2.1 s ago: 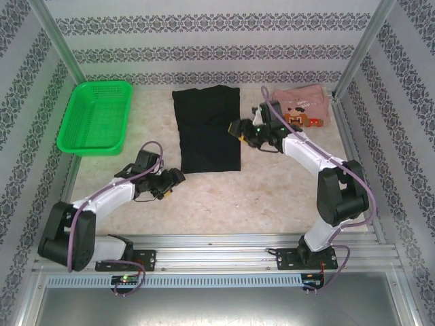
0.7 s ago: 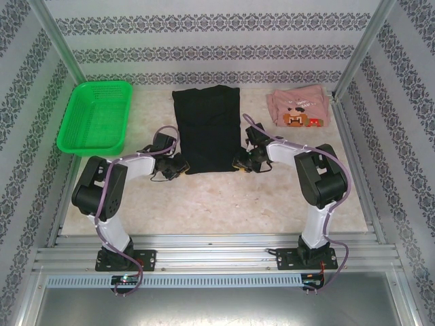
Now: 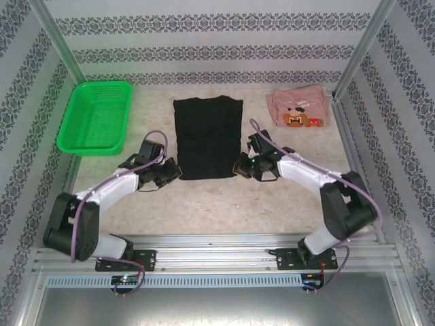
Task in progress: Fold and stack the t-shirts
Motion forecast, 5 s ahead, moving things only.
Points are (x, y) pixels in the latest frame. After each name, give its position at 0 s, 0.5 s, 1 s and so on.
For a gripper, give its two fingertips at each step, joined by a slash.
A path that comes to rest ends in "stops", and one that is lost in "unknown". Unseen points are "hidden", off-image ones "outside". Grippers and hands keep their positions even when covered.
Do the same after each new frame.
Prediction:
black t-shirt: (208, 137) (209, 163) (213, 153) (213, 153) (214, 152) stops
robot's left gripper: (180, 174)/(180, 174) (170, 190)/(170, 190) (176, 168)/(176, 168) (174, 150)/(175, 150) (179, 138)/(179, 138) (182, 132)/(182, 132) (182, 128)/(187, 121) (175, 99)/(187, 89) (196, 148)/(208, 141) (198, 157)/(209, 151) (198, 157)/(209, 152)
robot's right gripper: (235, 171)/(235, 172) (230, 199)/(231, 199) (238, 160)/(238, 160) (238, 143)/(238, 143) (241, 135)/(241, 135) (241, 131)/(241, 131) (241, 123)/(247, 129) (254, 119)/(270, 128) (250, 155)/(264, 164) (246, 151)/(260, 161) (233, 149)/(248, 156)

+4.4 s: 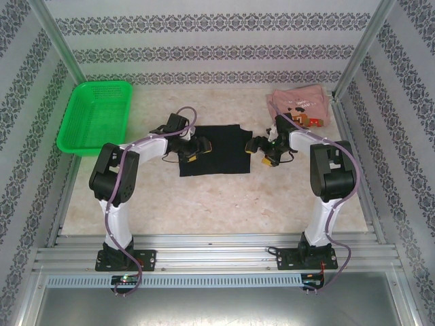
black t-shirt: (215, 150) (215, 150) (215, 150) (215, 150) (215, 150) (218, 147) (233, 128) (257, 109) (280, 99) (298, 98) (299, 106)
robot's left gripper: (198, 156)/(210, 150) (198, 157)/(209, 152) (198, 157)/(209, 152) (198, 158)/(209, 153) (197, 157)/(208, 152) (193, 145)/(205, 137) (171, 127)/(181, 117) (166, 146)/(177, 136) (166, 148)/(177, 138) (164, 149)/(176, 140) (153, 149)/(167, 139)
robot's right gripper: (246, 151)/(260, 161) (235, 149)/(250, 157) (237, 154)/(253, 159) (229, 155)/(244, 158) (237, 156)/(249, 157) (245, 149)/(246, 150) (254, 115)/(255, 115) (273, 94)/(274, 94) (299, 88)/(300, 88) (326, 90)/(327, 90) (323, 112)/(341, 123)

